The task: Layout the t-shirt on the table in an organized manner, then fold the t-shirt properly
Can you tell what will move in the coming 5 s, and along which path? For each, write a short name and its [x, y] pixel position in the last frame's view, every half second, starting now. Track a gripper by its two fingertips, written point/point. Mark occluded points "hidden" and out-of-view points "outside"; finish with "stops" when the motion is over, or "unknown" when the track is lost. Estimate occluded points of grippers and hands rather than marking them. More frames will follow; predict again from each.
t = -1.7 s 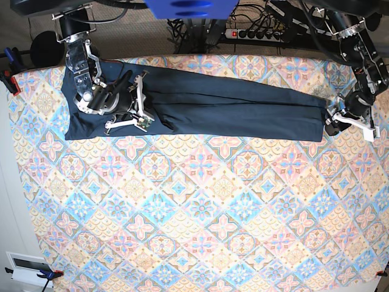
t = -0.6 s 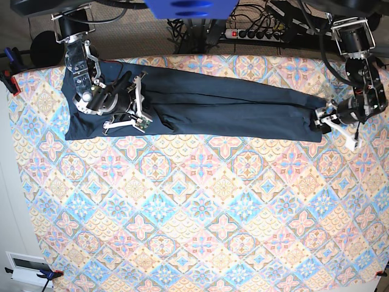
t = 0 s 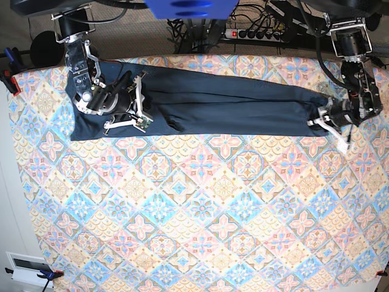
dark blue t-shirt: [188, 105] [201, 107] [211, 108] [206, 108] [202, 107] stops
robot's left gripper: [314, 125]/[312, 125] [354, 137]/[353, 138] [303, 126]/[301, 126] [264, 129]/[262, 129] [260, 129]/[249, 127] [300, 124]/[281, 123] [283, 105]/[273, 104] [277, 103]/[267, 100] stops
robot's right gripper: [142, 104]/[140, 108] [130, 120]/[127, 123] [123, 119]/[120, 122] [118, 117]/[115, 120] [112, 120]/[109, 123] [112, 116]/[109, 119] [113, 108]/[104, 117] [119, 98]/[109, 103] [125, 108]/[114, 112] [138, 103]/[127, 107] [144, 99]/[139, 101]

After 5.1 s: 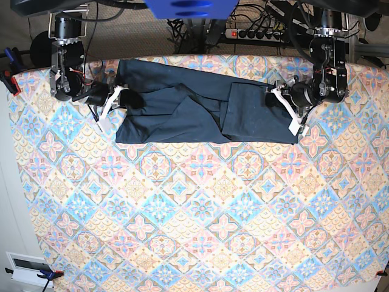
dark blue t-shirt: [201, 106] [177, 114] [152, 128] [175, 124] [190, 122] [199, 121] [201, 120] [200, 119] [200, 119] [200, 119] [205, 123]
robot's left gripper: [277, 103]/[267, 101] [291, 119]/[282, 119] [292, 118]/[283, 118] [292, 117]/[284, 118] [298, 115]/[290, 116] [297, 115]/[289, 116] [297, 116]/[289, 117] [293, 117]/[284, 118] [227, 134]/[215, 129] [228, 145]/[205, 136] [232, 159]/[231, 159]
robot's right gripper: [142, 98]/[141, 99] [109, 115]/[108, 115] [88, 139]/[87, 140] [150, 125]/[149, 126] [193, 126]/[192, 127] [219, 110]/[214, 121] [216, 112]/[210, 125] [180, 138]/[172, 147] [154, 153]/[147, 159] [151, 154]/[144, 160] [151, 154]/[144, 160]

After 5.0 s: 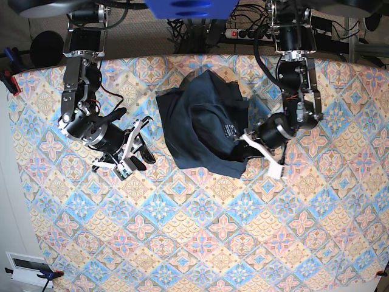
dark blue t-shirt: [205, 123] [217, 121] [224, 121] [227, 123] [229, 121] [229, 120] [229, 120] [242, 117] [249, 116] [252, 116] [237, 130]
robot's left gripper: [232, 159]/[231, 159] [253, 129]/[252, 130] [272, 124]/[265, 130] [280, 136]/[272, 140] [285, 108]/[272, 112] [276, 134]/[259, 134] [216, 142]/[204, 142] [243, 117]/[232, 114] [249, 99]/[240, 98] [266, 95]/[258, 94] [266, 93]/[257, 91]
robot's right gripper: [151, 154]/[144, 160] [167, 146]/[161, 153] [201, 114]/[197, 123] [213, 89]/[211, 98] [205, 116]/[202, 125] [193, 135]/[188, 144] [168, 149]/[162, 156] [180, 146]/[175, 153] [205, 137]/[203, 141] [236, 141]/[235, 144] [221, 142]/[221, 145]

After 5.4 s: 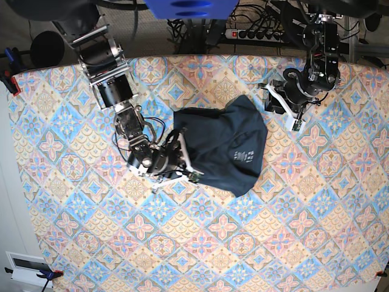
dark blue t-shirt: [221, 144] [201, 157] [199, 157] [198, 156] [198, 154] stops
robot's left gripper: [274, 109]/[265, 106] [256, 119]/[247, 117] [229, 139]/[221, 138] [202, 148]/[195, 149] [208, 132]/[200, 131] [222, 144]/[214, 141] [223, 147]/[215, 145] [231, 129]/[223, 126] [231, 126]/[223, 124] [235, 123]/[226, 120] [246, 139]/[237, 138]
robot's right gripper: [183, 159]/[182, 161] [151, 170]/[150, 172] [150, 181]/[148, 183] [159, 172]/[157, 174] [160, 172]/[158, 174] [155, 132]/[154, 134] [134, 145]/[132, 147] [177, 157]/[175, 159] [198, 167]/[197, 168] [157, 160]/[155, 161] [133, 171]/[131, 172]

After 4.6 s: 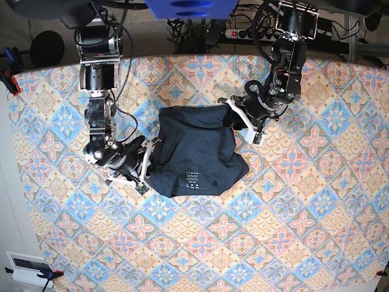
dark blue t-shirt: [197, 153] [197, 153] [197, 153] [197, 153] [195, 154] [144, 165] [115, 167] [110, 166] stops
robot's left gripper: [234, 122]/[226, 119] [254, 141]/[245, 140] [294, 134]/[288, 136] [294, 126]/[287, 128] [294, 126]/[287, 128] [294, 127]/[287, 129] [293, 127]/[287, 129] [292, 119]/[285, 120] [292, 80]/[291, 80] [302, 22]/[301, 22] [284, 9]/[283, 9]
robot's right gripper: [152, 162]/[150, 164] [140, 162]/[138, 164] [198, 141]/[196, 143] [225, 126]/[224, 128] [216, 131]/[216, 131] [163, 144]/[163, 144] [126, 147]/[126, 147] [118, 147]/[118, 148] [65, 90]/[65, 90] [54, 19]/[54, 19] outside

